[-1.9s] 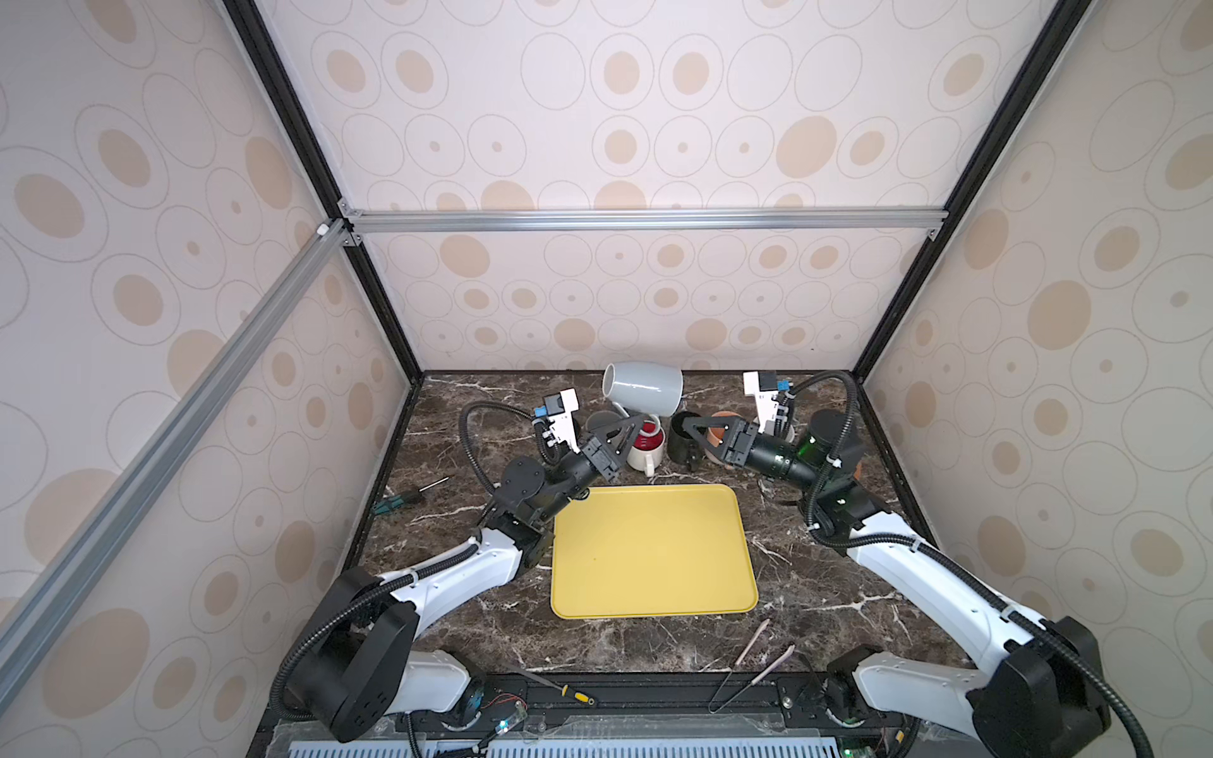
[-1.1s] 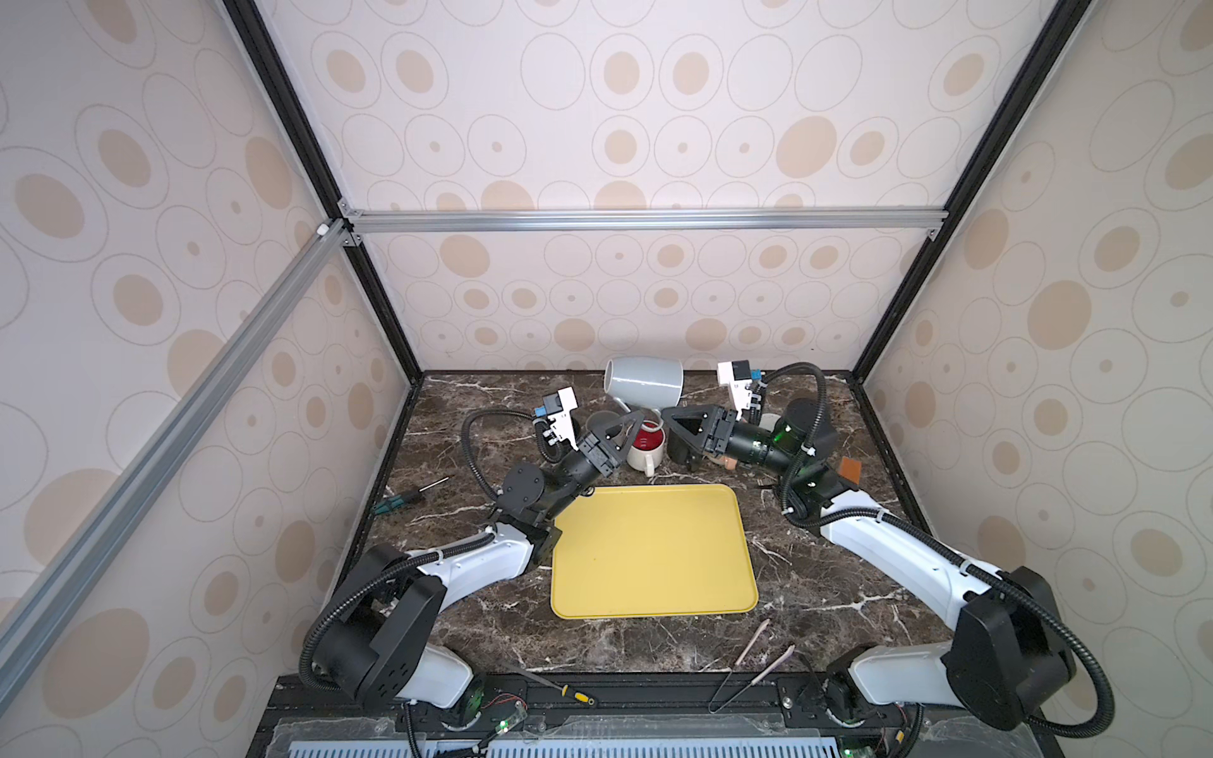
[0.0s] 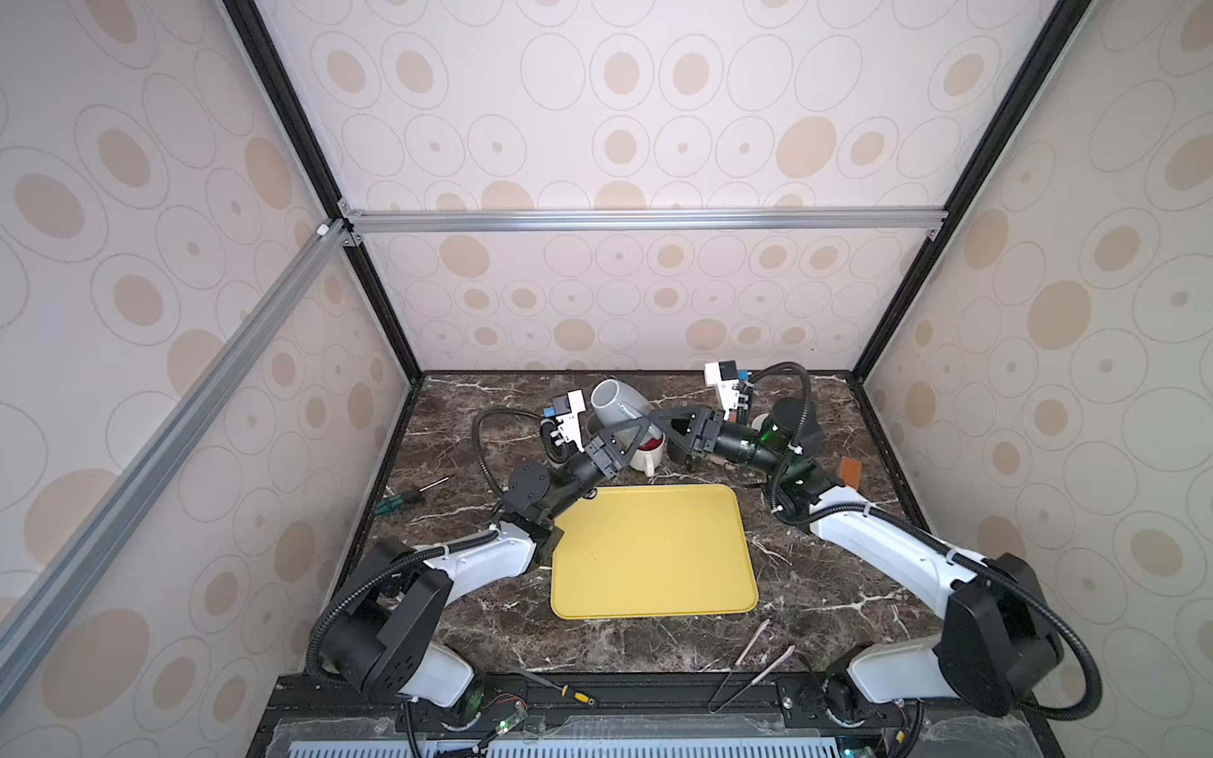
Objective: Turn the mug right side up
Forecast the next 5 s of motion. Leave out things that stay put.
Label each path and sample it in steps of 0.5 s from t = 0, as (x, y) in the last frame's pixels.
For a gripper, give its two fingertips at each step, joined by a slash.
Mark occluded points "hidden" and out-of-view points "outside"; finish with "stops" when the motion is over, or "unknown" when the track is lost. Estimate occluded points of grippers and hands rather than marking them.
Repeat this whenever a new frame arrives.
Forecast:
light gray mug: (624, 409) (639, 441) (665, 487) (688, 515) (697, 517) stops
robot's left gripper: (646, 420)/(647, 420) (659, 453)/(660, 454) (691, 528)/(693, 529) (700, 547)/(702, 549) (705, 547)/(706, 548) (706, 542)/(708, 546) (689, 527)/(710, 549) (646, 483)/(690, 502) (663, 495)/(704, 512) (669, 504)/(704, 517) (684, 511)/(714, 523)
robot's right gripper: (655, 419)/(655, 421) (688, 428)/(692, 430) (707, 436)/(713, 440) (710, 442)/(716, 445) (710, 446)/(717, 449) (711, 448)/(718, 451) (714, 450)/(722, 453) (732, 440)/(744, 445) (751, 442)/(766, 447) (758, 441)/(773, 447) (762, 441)/(776, 448)

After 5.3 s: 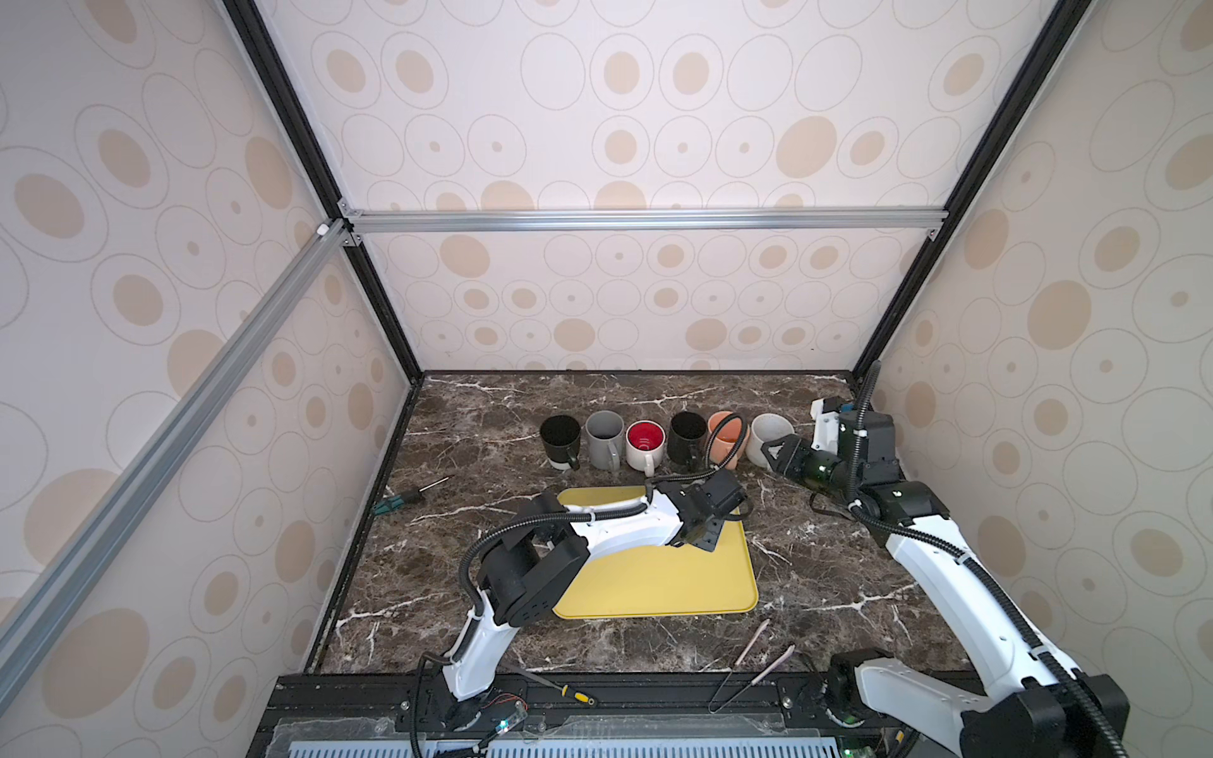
light gray mug: (699, 515) (699, 515) (696, 515) (665, 471) (639, 411) (624, 388) (612, 381) stops
robot's left gripper: (685, 521)/(707, 530) (690, 523)/(702, 528) (684, 527)/(691, 530) (658, 492)/(666, 495) (645, 428)/(650, 428) (632, 404)/(634, 404) (626, 400)/(627, 400) (625, 404)/(626, 404) stops
robot's right gripper: (765, 443)/(779, 449) (763, 444)/(775, 450) (756, 449)/(767, 454) (745, 450)/(753, 454) (728, 427)/(729, 427) (683, 412)/(683, 413) (654, 407)/(653, 408) (639, 411)/(639, 412) stops

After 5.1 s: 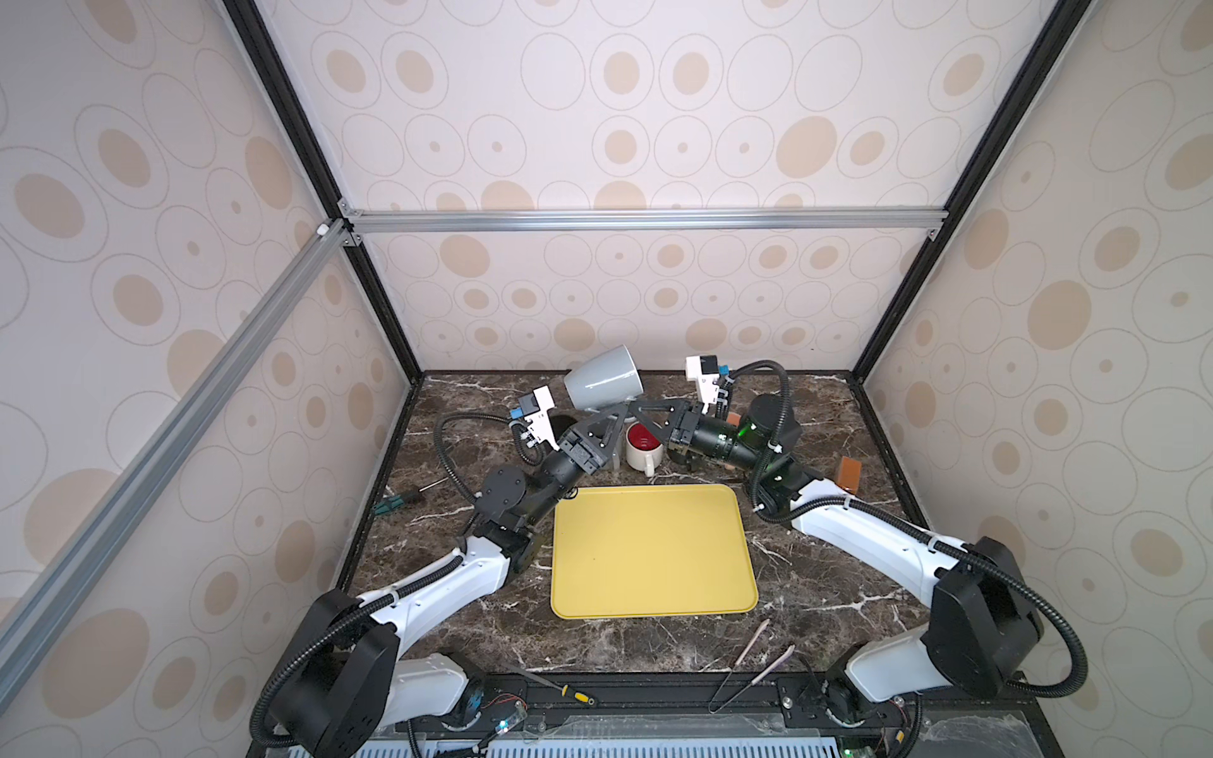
light gray mug: (605, 381) (577, 397) (550, 414) (523, 430) (520, 432) (518, 434) (516, 438) (519, 447) stops
robot's left gripper: (617, 410)/(624, 408) (583, 432)/(603, 424) (469, 449)/(508, 427) (470, 444)/(516, 427) (470, 453)/(515, 438) (466, 456)/(511, 442) (475, 464)/(519, 451) (477, 469)/(521, 455) (479, 472)/(523, 459) (481, 472)/(525, 459) (502, 467)/(549, 456)
robot's right gripper: (633, 410)/(633, 411) (622, 416)/(623, 417) (574, 414)/(576, 414) (529, 441)/(533, 440) (519, 442)/(524, 441) (514, 454)/(519, 452) (518, 446)/(523, 445) (522, 453)/(527, 452) (520, 452)/(531, 448) (518, 455)/(535, 450) (533, 434)/(563, 423)

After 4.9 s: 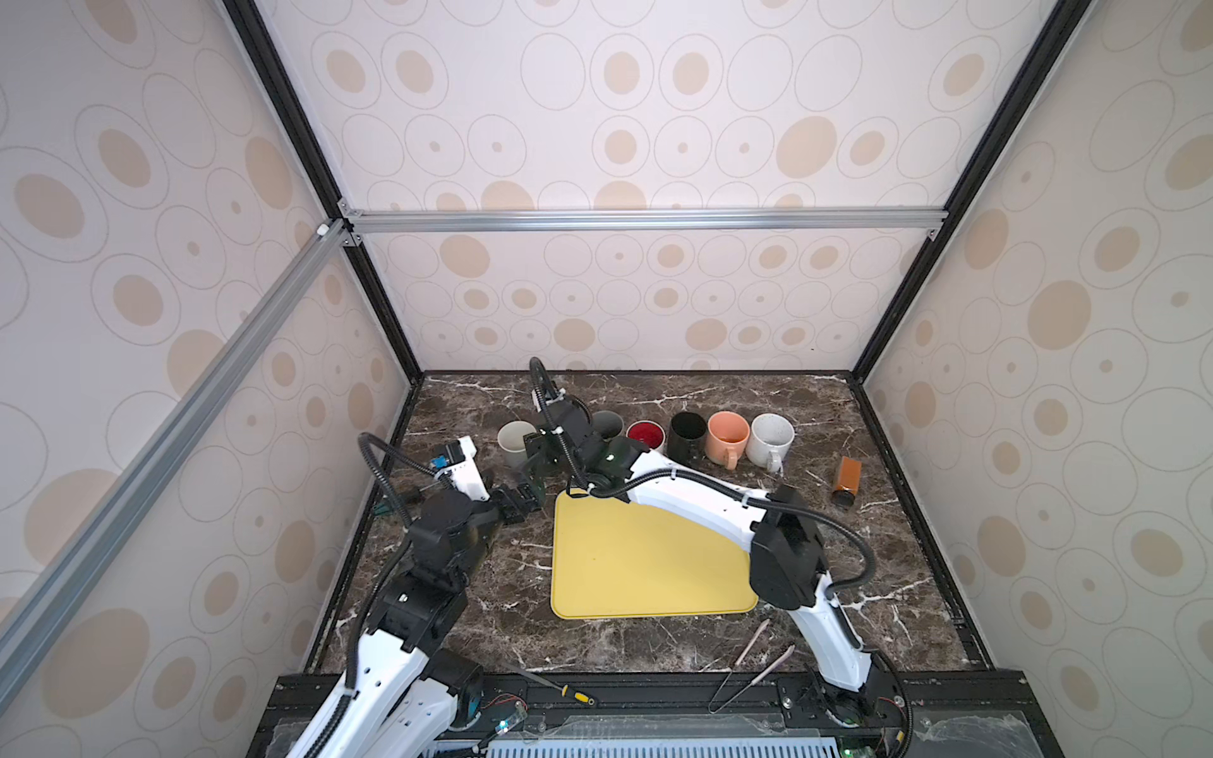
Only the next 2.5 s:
robot's left gripper: (494, 470)/(540, 457) (494, 460)/(544, 453) (473, 461)/(528, 457) (446, 491)/(498, 483) (443, 489)/(495, 481) (450, 471)/(501, 466)
robot's right gripper: (521, 435)/(548, 427) (638, 434)/(686, 421) (735, 449)/(786, 447) (758, 467)/(806, 464) (787, 456)/(836, 459) (778, 479)/(823, 481)

